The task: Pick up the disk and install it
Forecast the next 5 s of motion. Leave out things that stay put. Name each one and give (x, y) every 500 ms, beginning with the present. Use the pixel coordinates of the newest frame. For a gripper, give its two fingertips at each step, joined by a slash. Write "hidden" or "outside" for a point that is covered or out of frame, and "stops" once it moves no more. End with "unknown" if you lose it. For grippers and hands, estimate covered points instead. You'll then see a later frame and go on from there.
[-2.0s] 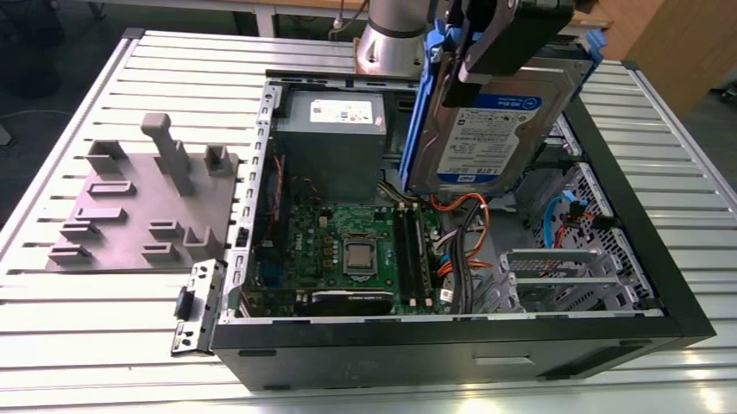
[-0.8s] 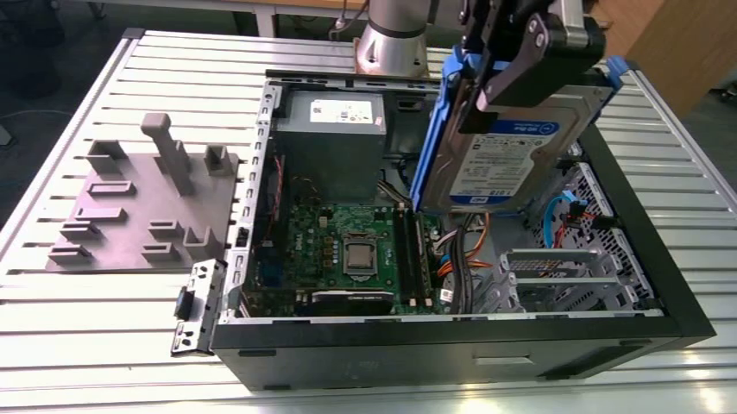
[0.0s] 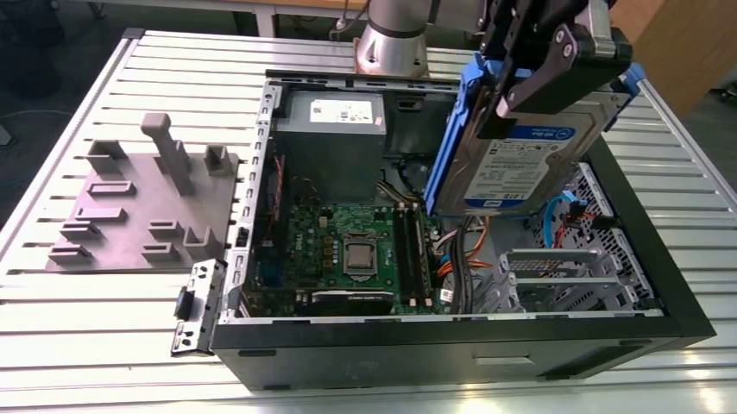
hard drive in blue caddy: (523, 144) (524, 145) (524, 145) (526, 147) (534, 155) (542, 163) (550, 171) (559, 178) (568, 186) (577, 193) (588, 199)
gripper: (477, 104)/(485, 131) (478, 106)/(486, 132) (478, 106)/(486, 132) (478, 106)/(486, 132) (480, 114)/(488, 141) (489, 126)/(498, 154) (506, 133)/(516, 161) (514, 137)/(525, 165) (520, 144)/(531, 173) (529, 154)/(540, 184) (546, 159)/(558, 189)

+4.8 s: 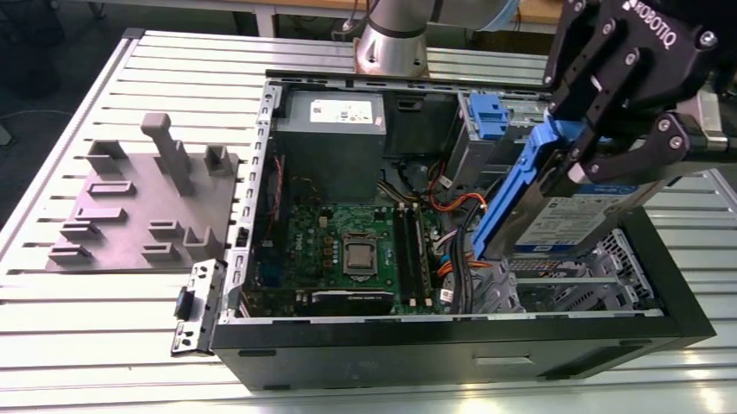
hard drive in blue caddy: (583, 198) (596, 201) (607, 205) (616, 208) (617, 211) (617, 214) (617, 216) (614, 217) (613, 219) stops
gripper: (538, 158)/(550, 188) (556, 161)/(569, 191) (568, 164)/(582, 194) (579, 168)/(593, 197) (585, 172)/(599, 201) (586, 176)/(600, 205) (586, 179)/(600, 208) (585, 181)/(599, 210) (584, 182)/(598, 211) (583, 184)/(596, 213) (581, 188)/(594, 217)

